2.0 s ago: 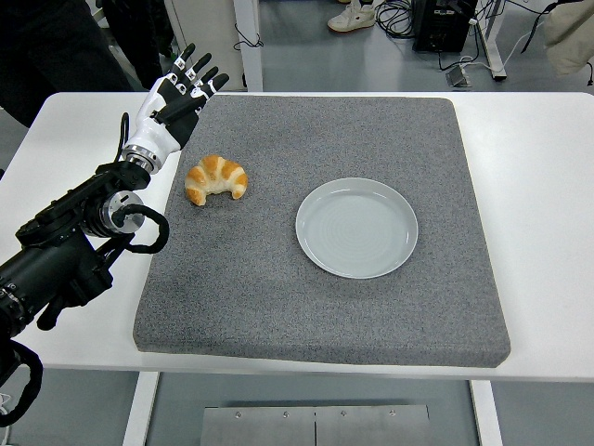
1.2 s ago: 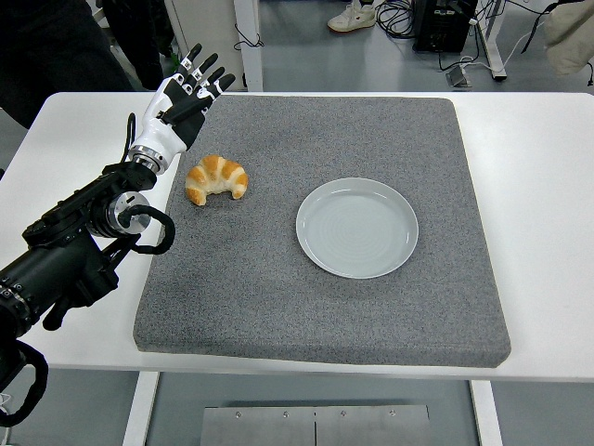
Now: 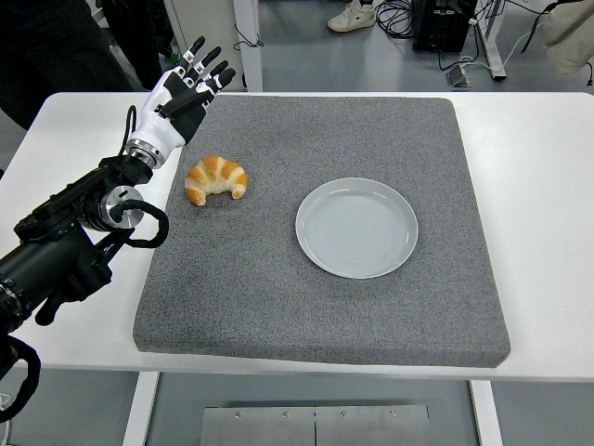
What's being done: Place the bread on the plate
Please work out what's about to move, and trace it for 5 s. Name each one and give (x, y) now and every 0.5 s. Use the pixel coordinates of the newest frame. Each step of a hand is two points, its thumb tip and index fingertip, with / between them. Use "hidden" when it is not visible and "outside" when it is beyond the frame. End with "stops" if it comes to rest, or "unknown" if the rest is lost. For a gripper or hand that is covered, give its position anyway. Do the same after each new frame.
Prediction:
croissant: (216, 179) (216, 179) (216, 179) (216, 179) (216, 179) (216, 179) (216, 179) (216, 178) (218, 155) (222, 99) (240, 26)
white and black robot hand: (234, 71)/(203, 38) (246, 64)/(220, 13) (232, 121)/(241, 38) (199, 179)/(226, 100) (209, 193)/(228, 119) (223, 200)/(240, 126) (227, 200)/(241, 128) (225, 195)/(238, 139) (226, 170)/(239, 138) (230, 115)/(244, 81) (251, 44)/(266, 4)

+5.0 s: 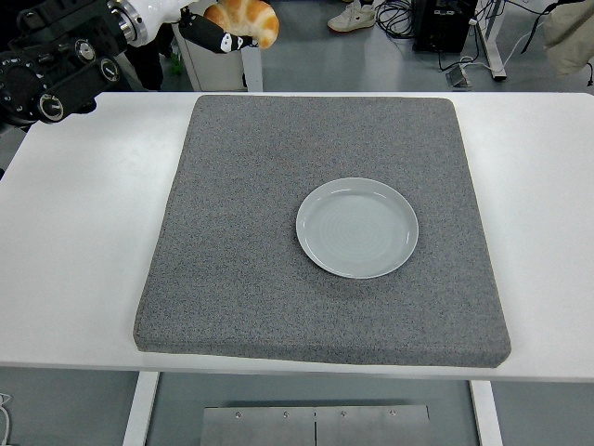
croissant: (241, 22) (352, 42) (397, 136) (377, 191) (369, 207) (360, 218) (354, 219) stops
white and black robot hand: (252, 41)/(267, 1) (359, 64)/(383, 24) (403, 155)/(432, 122) (381, 208)/(408, 179) (375, 223)/(400, 196) (366, 234)/(390, 207) (360, 234)/(384, 208) (358, 236)/(383, 206) (360, 237)/(388, 198) (359, 239)/(389, 182) (362, 229)/(388, 157)

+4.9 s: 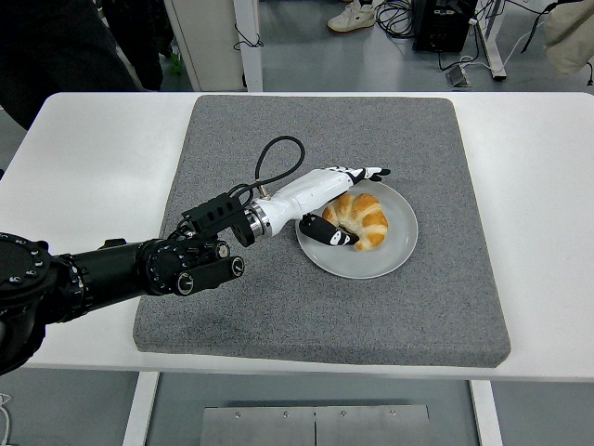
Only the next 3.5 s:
white and black robot hand: (358, 239)/(390, 171) (372, 202)/(384, 118) (353, 151)/(341, 69) (310, 104)/(281, 42) (271, 82)/(237, 36) (244, 79)/(207, 43) (235, 92)/(196, 57) (233, 93)/(193, 57)

